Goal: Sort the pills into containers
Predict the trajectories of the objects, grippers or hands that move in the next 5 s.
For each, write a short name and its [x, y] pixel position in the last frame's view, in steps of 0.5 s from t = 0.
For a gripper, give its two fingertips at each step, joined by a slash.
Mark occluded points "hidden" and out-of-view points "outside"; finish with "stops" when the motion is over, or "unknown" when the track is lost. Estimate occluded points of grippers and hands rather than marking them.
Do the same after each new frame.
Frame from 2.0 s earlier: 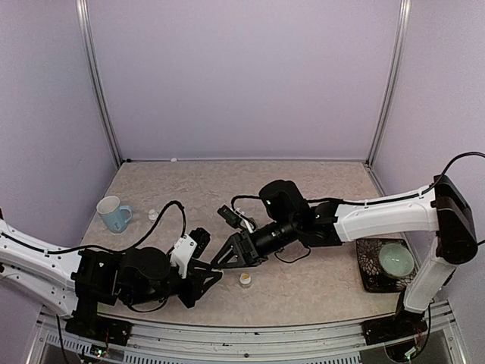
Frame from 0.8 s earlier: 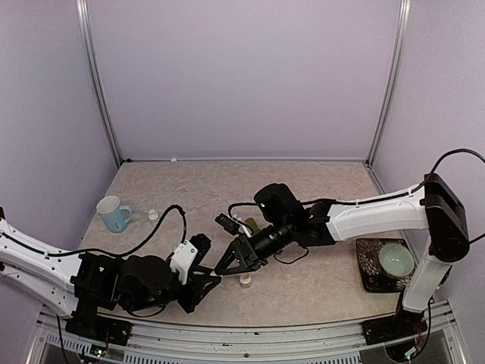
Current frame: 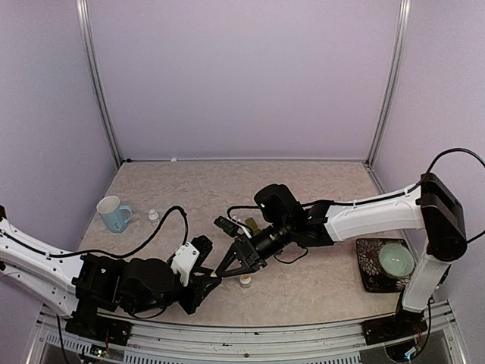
white bottle cap: [214, 274] [214, 274] [219, 273] [221, 238] [219, 244] [215, 244] stops
robot's left gripper: [213, 273]/[220, 280] [211, 271]/[221, 281] [191, 254]/[216, 279] [175, 243]/[192, 279] [193, 226]/[211, 264] [206, 230]/[218, 265] [211, 232]/[220, 259] [211, 231]/[219, 257] [212, 231]/[220, 256] [210, 227]/[218, 250] [212, 231]/[219, 250]
robot's right gripper: [218, 275]/[219, 275] [217, 275]/[218, 276] [222, 272]/[223, 272] [225, 236]/[224, 238] [224, 242]/[222, 243] [220, 243]/[218, 246] stops

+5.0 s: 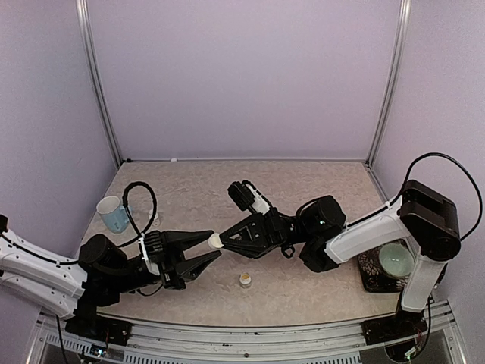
robot's left gripper: [212, 232]/[219, 251] [214, 234]/[220, 251] [214, 233]/[221, 253] [215, 236]/[220, 251] [212, 235]/[217, 249] [207, 228]/[212, 238] [208, 250]/[213, 260] [218, 259]/[223, 268] [219, 258]/[225, 268] [219, 258]/[224, 269] [208, 246]/[225, 275]
robot's right gripper: [220, 240]/[218, 242] [220, 240]/[218, 242] [220, 240]/[218, 242] [221, 240]/[218, 243] [232, 239]/[221, 248] [252, 225]/[248, 221] [243, 236]/[245, 236] [226, 255]/[229, 256] [220, 262]/[224, 263] stops

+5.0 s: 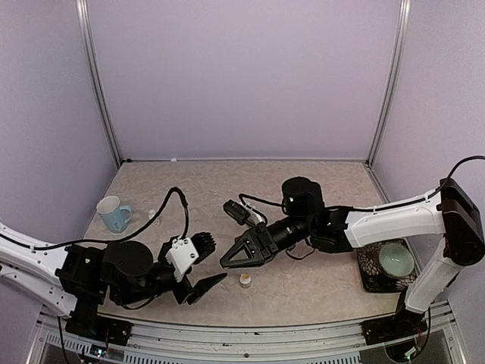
white bottle cap: hidden [227, 254] [229, 253] [230, 253] [230, 253] [228, 252] [225, 250] [221, 249] [214, 249] [207, 249] [202, 245]
robot's left gripper: [208, 246]/[225, 275] [188, 239]/[204, 271] [215, 233]/[229, 263] [226, 237]/[235, 261] [226, 240]/[235, 263] [228, 243]/[234, 260] [230, 246]/[234, 258] [225, 244]/[230, 255] [210, 248]/[215, 257] [202, 247]/[208, 255] [199, 242]/[206, 250]
robot's right gripper: [223, 262]/[223, 264] [228, 252]/[226, 254] [230, 252]/[227, 254] [230, 253]/[228, 255] [230, 253]/[228, 256] [230, 253]/[228, 256] [231, 254]/[228, 256] [245, 242]/[239, 246] [267, 285]/[276, 267] [255, 294]/[265, 275] [240, 292]/[246, 275]

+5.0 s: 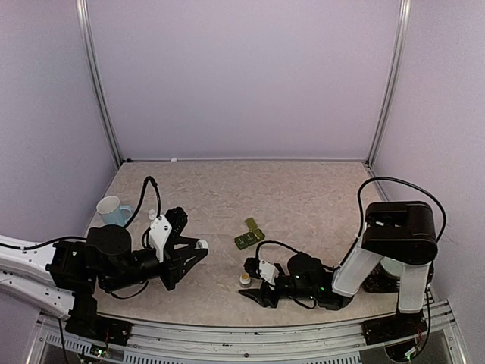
white bottle cap: [202, 245] [203, 243] [210, 252] [215, 257] [221, 262] [225, 267] [224, 271] [227, 275] [239, 279] hidden hidden
small pill bottle with orange pills: [245, 280] [244, 282] [243, 275] [241, 278] [240, 281] [238, 284] [237, 291] stops
robot's left gripper: [199, 243]/[205, 250] [200, 240]/[206, 248] [207, 250]/[213, 258] [225, 271]/[230, 279] [226, 269]/[231, 277] [221, 265]/[226, 272] [220, 269]/[226, 276] [224, 273]/[228, 280] [236, 276]/[240, 283] [232, 283]/[236, 290] [233, 283]/[236, 291]
robot's right gripper: [240, 292]/[246, 275] [243, 290]/[246, 281] [242, 283]/[245, 276] [236, 280]/[239, 272] [237, 283]/[240, 275] [238, 292]/[241, 284] [236, 299]/[239, 289] [240, 298]/[247, 277] [270, 278]/[282, 257] [284, 273]/[298, 252] [284, 274]/[298, 253]

